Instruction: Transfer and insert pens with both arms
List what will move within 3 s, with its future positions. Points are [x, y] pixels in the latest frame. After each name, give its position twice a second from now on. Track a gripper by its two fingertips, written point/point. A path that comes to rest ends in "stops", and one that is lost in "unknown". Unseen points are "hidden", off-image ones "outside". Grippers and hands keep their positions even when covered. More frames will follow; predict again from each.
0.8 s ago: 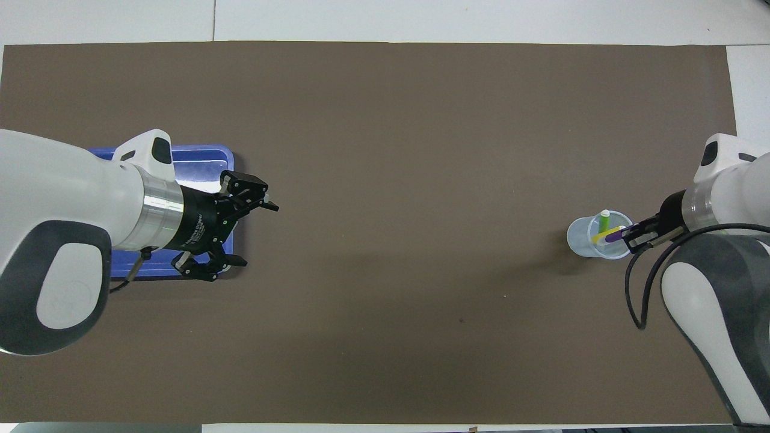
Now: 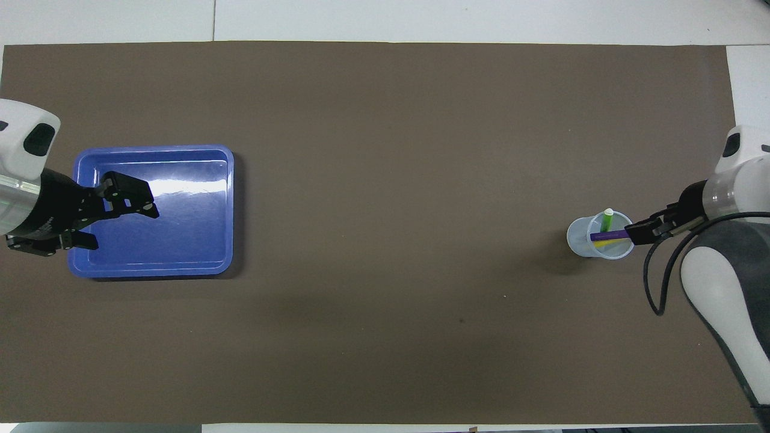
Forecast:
robot's left gripper: [152, 210]/[96, 240] [100, 229]/[35, 231] [110, 215]/[48, 215] [102, 214]/[37, 213] stops
robot's right gripper: [666, 215]/[630, 233] [747, 210]/[686, 232] [764, 221]/[697, 237] [765, 225]/[697, 236] [762, 213]/[695, 220] [767, 211]/[698, 218] [767, 207]/[698, 215]

